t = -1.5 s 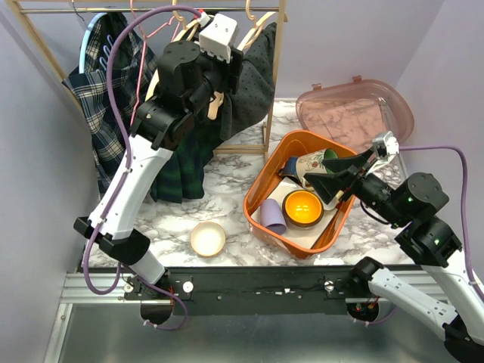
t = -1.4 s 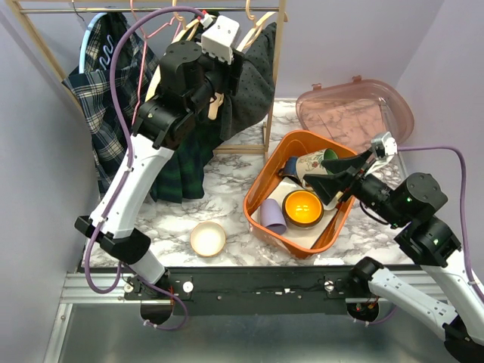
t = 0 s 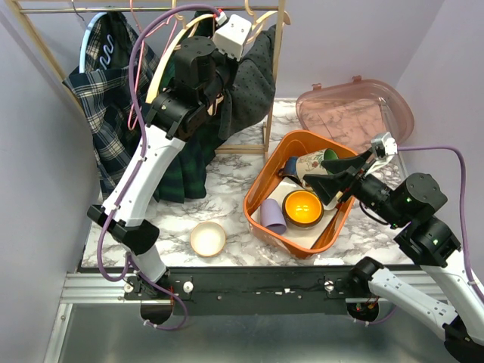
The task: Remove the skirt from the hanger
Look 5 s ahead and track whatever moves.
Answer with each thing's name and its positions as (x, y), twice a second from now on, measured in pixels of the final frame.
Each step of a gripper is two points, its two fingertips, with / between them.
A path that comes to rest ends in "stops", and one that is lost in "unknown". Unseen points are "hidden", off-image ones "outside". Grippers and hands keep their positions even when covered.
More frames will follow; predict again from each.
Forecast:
grey dotted skirt: (246, 88) (246, 84) (243, 79) (238, 84) (232, 91) (228, 105) (227, 133) (232, 157) (233, 156) (238, 153) (280, 127)
beige plastic hanger: (244, 51) (243, 48) (239, 45) (233, 47) (227, 51) (221, 64) (219, 93) (222, 117) (223, 114) (225, 111) (226, 103)
robot's left gripper: (229, 57)/(234, 59) (226, 54)/(231, 57) (224, 46)/(229, 48) (211, 53)/(216, 56) (207, 60)/(212, 63) (203, 71)/(208, 74) (184, 104)/(189, 106) (196, 136)/(200, 138) (188, 133)/(192, 135) (182, 130)/(186, 132) (179, 126)/(179, 126)
robot's right gripper: (305, 174)/(321, 161) (305, 173)/(321, 160) (305, 172)/(321, 159) (303, 172)/(319, 159) (299, 171)/(315, 159) (298, 171)/(314, 160) (287, 166)/(301, 156) (241, 167)/(254, 157) (236, 163)/(248, 157) (269, 152)/(269, 152) (339, 121)/(339, 121)

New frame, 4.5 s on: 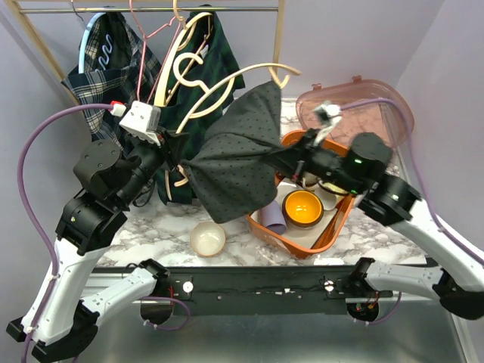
grey dotted skirt: (235, 155) (277, 129) (300, 116) (376, 125) (358, 78) (366, 74) (389, 95) (377, 84) (374, 72) (367, 81) (356, 108)
beige plastic hanger: (225, 111) (226, 103) (218, 97) (210, 91) (205, 89) stops
robot's left gripper: (183, 131)/(187, 133) (179, 126)/(179, 126) (173, 123)/(173, 123) (165, 121)/(165, 121) (157, 121)/(157, 121) (159, 126)/(159, 126) stops
robot's right gripper: (265, 154)/(265, 154) (338, 123)/(338, 123) (370, 94)/(370, 94) (427, 42)/(427, 42) outside outside (395, 33)/(395, 33) (381, 32)/(381, 32) (402, 3)/(402, 3) (391, 13)/(391, 13) (370, 81)/(372, 82)

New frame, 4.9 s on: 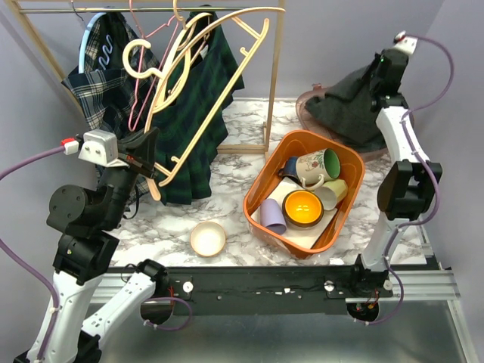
grey dotted skirt: (357, 106) (351, 118) stops
beige plastic hanger: (200, 91) (208, 90) (222, 103) (228, 109) (234, 115) (235, 121) (215, 122) (203, 117) (207, 81) (215, 54) (228, 44)
robot's left gripper: (156, 126)/(156, 126) (164, 122)/(164, 122) (179, 128)/(179, 128) (185, 131)/(185, 131) (193, 135)/(206, 142) (211, 151)/(216, 161) (206, 154)/(208, 157) (190, 136)/(194, 138) (200, 96)/(204, 97) (211, 64)/(215, 65) (223, 59)/(227, 60)
robot's right gripper: (373, 68)/(373, 68) (367, 72)/(388, 86) (290, 103)/(303, 102) (249, 111)/(254, 112) (247, 106)/(247, 106) (252, 117)/(252, 117) (267, 126)/(256, 119) (294, 118)/(302, 117) (319, 122)/(330, 119) (327, 123)/(339, 120) (327, 123)/(340, 120)

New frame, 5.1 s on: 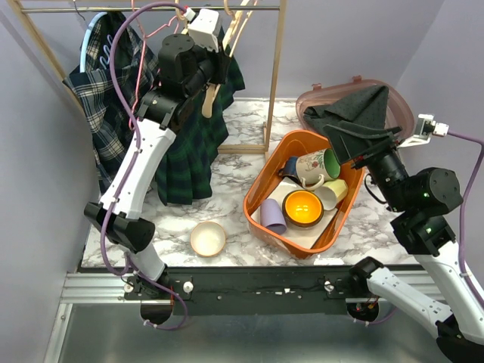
green plaid skirt: (192, 113) (198, 113) (194, 113) (192, 113) (196, 111) (198, 112) (196, 111) (195, 110) (189, 120) (187, 122) (188, 126)
beige plastic hanger: (230, 44) (236, 53) (225, 57) (228, 54) (227, 54) (223, 54) (228, 56) (233, 57) stops
beige plastic hanger: (183, 52) (186, 52) (184, 52) (184, 52) (186, 52) (186, 53) (181, 54) (176, 56) (171, 67) (165, 71) (164, 75)
robot's left gripper: (225, 57)/(229, 58) (217, 61)/(243, 70) (177, 69)/(208, 77) (154, 68)/(184, 73) (164, 75)/(178, 78) (170, 75)/(175, 76) (167, 66)/(173, 67) (162, 72)/(168, 73) (156, 86)/(162, 87) (152, 95)/(158, 96) (147, 102)/(153, 103)
robot's right gripper: (327, 123)/(340, 120) (317, 123)/(332, 121) (315, 127)/(330, 125) (316, 131)/(331, 128) (314, 134)/(328, 130) (309, 136)/(324, 131) (307, 136)/(322, 132) (306, 138)/(321, 133) (269, 133)/(284, 124) (223, 143)/(242, 130) (148, 169)/(176, 151)

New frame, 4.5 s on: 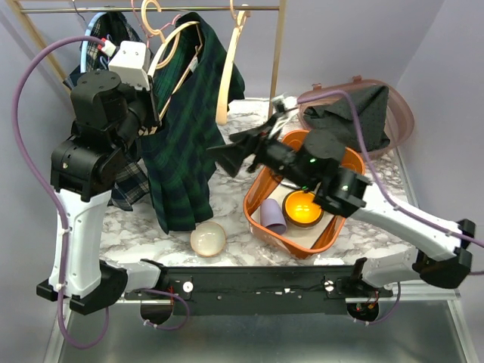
green plaid skirt: (187, 123) (188, 127) (189, 131) (195, 166) (203, 245) (243, 245) (261, 243) (271, 247) (281, 250) (278, 248) (275, 247)
beige plastic hanger: (232, 57) (232, 57) (232, 57) (235, 57) (243, 55) stops
beige plastic hanger: (165, 71) (164, 76) (162, 81) (155, 84) (141, 80) (143, 75) (142, 74) (140, 75) (138, 76) (147, 85) (157, 85)
small cream bowl: (207, 239) (207, 239) (207, 239) (207, 239) hidden hidden hidden hidden (210, 249) stops
robot's left gripper: (150, 96)/(157, 97) (147, 103)/(153, 103) (146, 104)/(152, 105) (142, 111)/(148, 111) (124, 113)/(130, 113) (127, 110)/(133, 111) (131, 104)/(138, 104) (122, 108)/(129, 109) (119, 113)/(126, 113) (111, 128)/(118, 128) (143, 113)/(149, 114)
robot's right gripper: (208, 149)/(228, 136) (142, 174)/(171, 156) (142, 175)/(170, 159) (176, 188)/(176, 188) (208, 201)/(208, 201) (265, 211)/(265, 211) (323, 212)/(323, 212) (317, 214)/(317, 214) (314, 213)/(314, 213) (306, 211)/(306, 211) (303, 209)/(303, 209)

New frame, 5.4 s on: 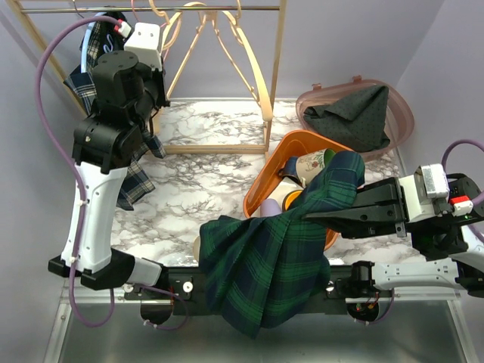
green plaid skirt: (275, 248) (274, 244) (307, 170) (360, 100) (379, 78) (372, 87) (358, 87) (352, 105) (345, 115) (342, 119) (341, 119)
beige plastic hanger: (241, 55) (238, 57) (233, 57) stops
beige plastic hanger: (172, 57) (179, 56) stops
robot's left gripper: (156, 78)/(163, 79) (167, 73)/(173, 74) (159, 73)/(188, 80) (148, 84)/(184, 92) (144, 109)/(180, 118) (130, 124)/(166, 129) (114, 130)/(152, 132) stops
robot's right gripper: (306, 210)/(306, 210) (313, 198)/(313, 198) (356, 50)/(356, 50) outside outside outside outside (375, 49)/(375, 49) (356, 97)/(356, 97) (349, 122)/(350, 123) (342, 120)/(355, 130)

